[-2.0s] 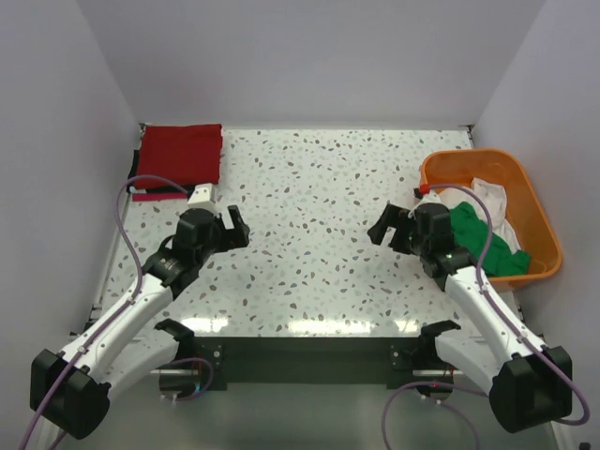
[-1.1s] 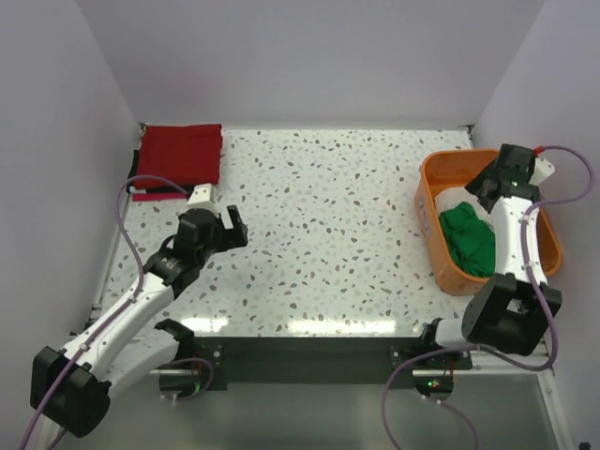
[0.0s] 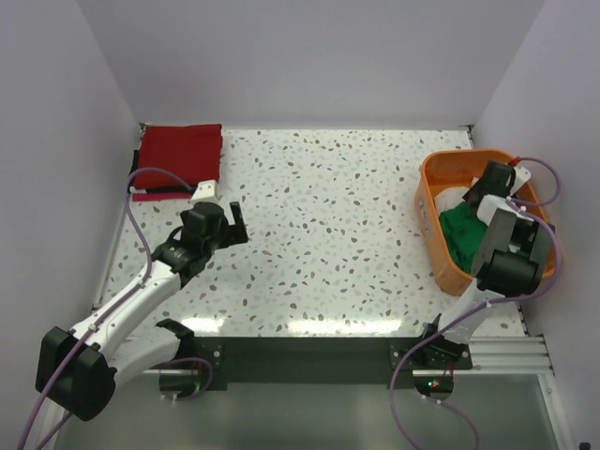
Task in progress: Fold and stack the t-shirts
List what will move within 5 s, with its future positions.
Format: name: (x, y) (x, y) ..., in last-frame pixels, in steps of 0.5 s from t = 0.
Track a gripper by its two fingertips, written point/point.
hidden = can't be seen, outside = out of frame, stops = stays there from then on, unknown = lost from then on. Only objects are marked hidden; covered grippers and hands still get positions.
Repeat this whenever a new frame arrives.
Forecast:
white t-shirt: (478, 212) (478, 210) (478, 199) (448, 152) (351, 144) (264, 199) (257, 214) (271, 228) (277, 234) stops
robot's left gripper: (212, 232)/(244, 226) (210, 232)/(243, 227) (210, 232)/(243, 227) (210, 230)/(242, 225) (211, 229)/(243, 223) (207, 228)/(238, 219) (207, 234)/(238, 224) (219, 266)/(249, 259) (215, 248)/(243, 239) (218, 246)/(238, 240) (223, 238)/(233, 235)
robot's right gripper: (476, 200)/(491, 212) (489, 195)/(489, 196) (515, 158)/(515, 159) (471, 50)/(472, 50) (265, 63)/(265, 63) (216, 71)/(217, 71) (342, 170)/(342, 170) (362, 214)/(363, 214) (364, 226)/(365, 226) stops

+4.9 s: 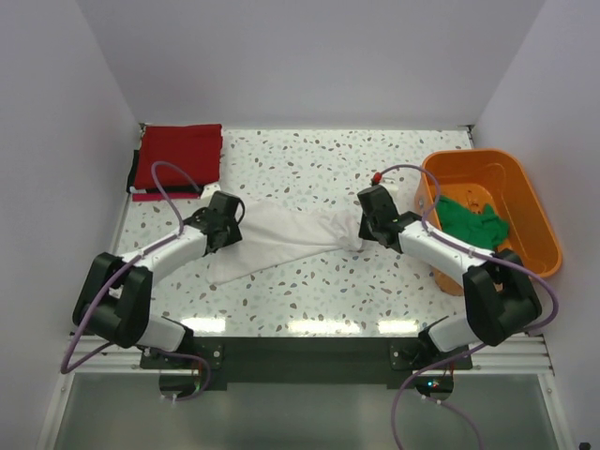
white t-shirt: (277, 234) (277, 233) (287, 209) (296, 220) (298, 238) (295, 253) (307, 244) (309, 246) (311, 252) (311, 258) (311, 263)
robot's left gripper: (221, 239)/(233, 235) (227, 227)/(227, 227) (189, 175)/(189, 175) (116, 144)/(116, 144) (88, 147)/(88, 147) (205, 153)/(205, 153) (233, 171)/(233, 171) (234, 175)/(234, 175) (228, 194)/(228, 194) (223, 198)/(223, 198) (212, 214)/(229, 207)
robot's right gripper: (366, 230)/(367, 230) (369, 232)/(370, 232) (403, 176)/(403, 177) (498, 142)/(499, 142) (524, 147)/(525, 147) (390, 134)/(391, 134) (363, 155)/(364, 155) (369, 162)/(369, 162) (381, 180)/(381, 180) (388, 204)/(388, 204) (378, 254)/(383, 256)

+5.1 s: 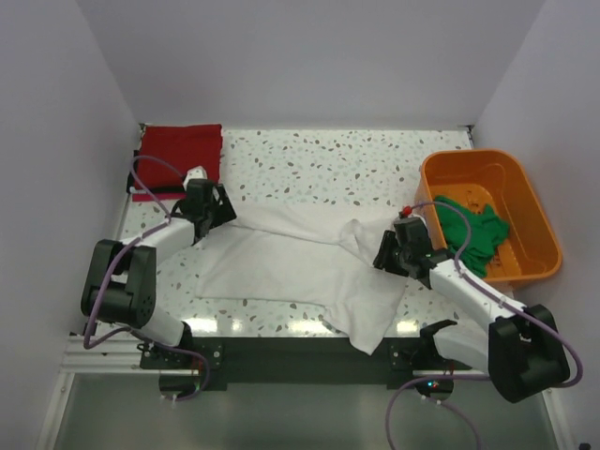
white t-shirt: (311, 263) (311, 263) (311, 264) (309, 269) (306, 276) stops
robot's left gripper: (206, 221)/(230, 211) (207, 208)/(235, 195) (235, 218)/(261, 209) (212, 232)/(240, 221) (204, 231)/(229, 219) (199, 230)/(226, 216) (194, 227)/(221, 212) stops
robot's right gripper: (374, 262)/(386, 265) (356, 227)/(386, 233) (328, 218)/(355, 221) (320, 254)/(346, 252) (322, 264)/(346, 258) (323, 265)/(346, 255) (331, 283)/(354, 275) (316, 250)/(342, 245) (310, 265)/(331, 264) (313, 258)/(334, 254) (306, 264)/(326, 261)

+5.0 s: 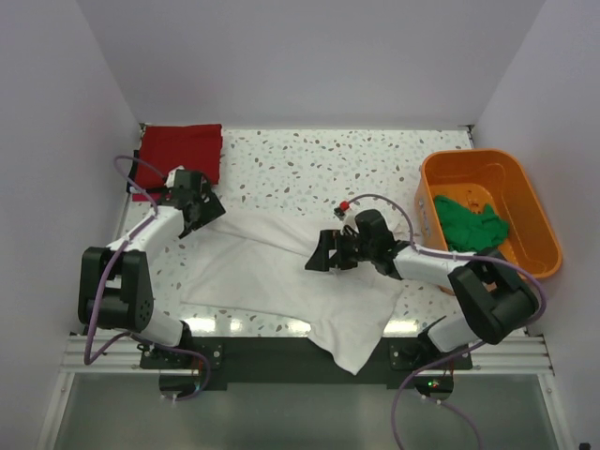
white t-shirt: (302, 276) (299, 276) (299, 276) (299, 276) (299, 276) (299, 277) (300, 277) (300, 277) (300, 276) (300, 272) (304, 247)
robot's left gripper: (191, 229)/(218, 213) (194, 230)/(220, 215) (204, 233)/(215, 226) (207, 225)/(215, 221) (211, 221)/(211, 221) (204, 227)/(204, 227) (183, 245)/(207, 231) (206, 221)/(232, 205) (212, 229)/(238, 215) (208, 228)/(233, 213) (212, 208)/(236, 193)
robot's right gripper: (305, 267)/(325, 264) (301, 271)/(319, 269) (305, 272)/(324, 270) (305, 273)/(325, 270) (305, 272)/(325, 270) (305, 272)/(326, 270) (307, 273)/(328, 270) (312, 248)/(338, 244) (339, 244)/(368, 247) (347, 250)/(377, 250) (347, 217)/(376, 214)

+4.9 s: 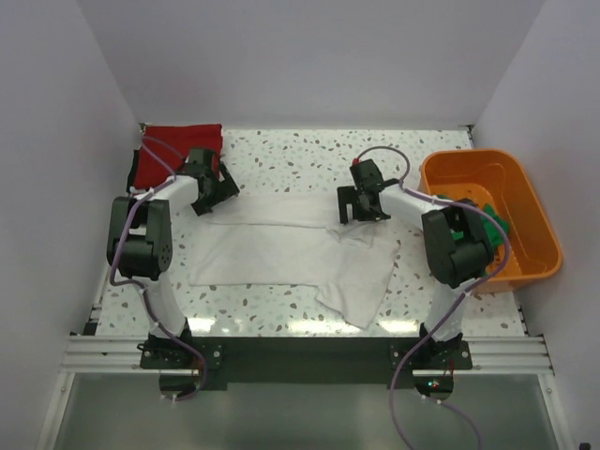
robot's left gripper: (211, 209)/(236, 195) (210, 212)/(235, 197) (201, 213)/(227, 197) (198, 218)/(224, 202) (196, 221)/(222, 205) (190, 223)/(217, 207) (185, 245)/(213, 227) (189, 292)/(215, 271) (190, 297)/(205, 283) (198, 287)/(198, 287) (197, 287)/(197, 287)
robot's right gripper: (346, 221)/(375, 218) (347, 222)/(376, 217) (348, 240)/(370, 235) (359, 236)/(364, 235) (371, 238)/(371, 238) (378, 251)/(381, 250) (353, 243)/(384, 240) (348, 264)/(378, 262) (343, 266)/(373, 265) (332, 294)/(360, 283) (342, 330)/(359, 317)

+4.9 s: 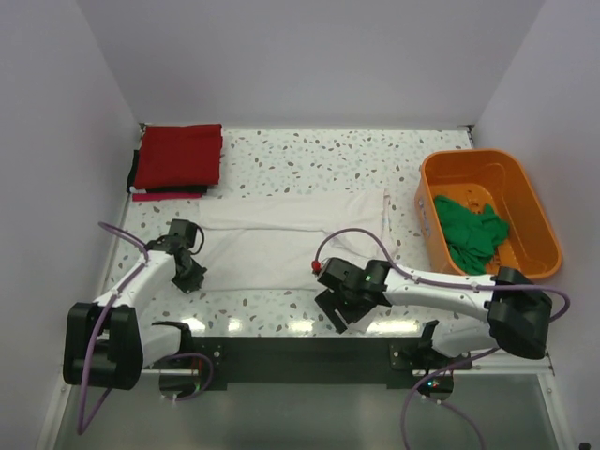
white t-shirt: (301, 249) (301, 249) (299, 244) (297, 237) (295, 231) (294, 228) (294, 228) (294, 228) (288, 224) (291, 223) (297, 227)
robot's left gripper: (198, 287)/(198, 287) (197, 285)/(197, 285) (197, 280)/(197, 280) (199, 257)/(199, 257) (200, 240)/(200, 240) (200, 233)/(200, 233) (190, 236)/(211, 214) (206, 215)/(231, 196) (223, 232)/(248, 217) (251, 263)/(273, 244) (296, 278)/(317, 257)
robot's right gripper: (338, 328)/(357, 312) (353, 323)/(355, 322) (354, 298)/(354, 298) (357, 257)/(357, 257) (361, 232)/(361, 231) (358, 217)/(358, 217) (350, 207)/(369, 199) (344, 233)/(375, 229) (338, 234)/(368, 234) (321, 200)/(345, 187) (308, 192)/(325, 173)

